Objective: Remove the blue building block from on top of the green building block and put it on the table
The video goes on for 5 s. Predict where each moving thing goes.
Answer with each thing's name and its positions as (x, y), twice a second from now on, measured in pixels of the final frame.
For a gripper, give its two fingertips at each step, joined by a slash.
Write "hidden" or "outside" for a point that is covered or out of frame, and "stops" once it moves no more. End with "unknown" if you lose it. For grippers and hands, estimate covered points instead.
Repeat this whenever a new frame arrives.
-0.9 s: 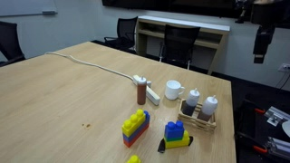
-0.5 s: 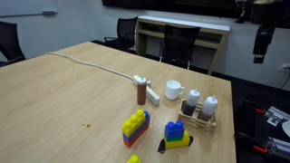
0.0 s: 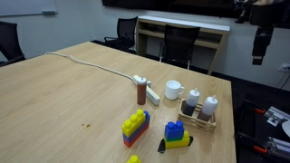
gripper: (260, 50)/(256, 63) (236, 71)/(237, 86) (228, 80)/(231, 96) (222, 83)/(224, 99) (193, 102)/(198, 119) (180, 121)/(188, 138) (179, 121)/(186, 139) (175, 119)/(181, 137) (174, 121)/(178, 135) (172, 124)/(174, 131) (172, 124)/(174, 131)

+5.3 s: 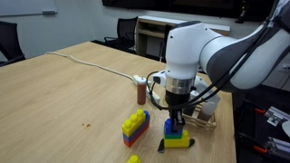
blue building block: (173, 127) (174, 129) (179, 137) (180, 128) (182, 134) hidden hidden hidden hidden hidden hidden
green and yellow block stack: (177, 139) (177, 140) (180, 143) (182, 143) (183, 143) (183, 143) hidden hidden hidden hidden (183, 143)
gripper: (172, 124)/(174, 131) (172, 125)/(175, 133) (179, 133)/(182, 141) (180, 125)/(183, 133) (178, 124)/(181, 132) (198, 157)/outside outside outside outside outside outside

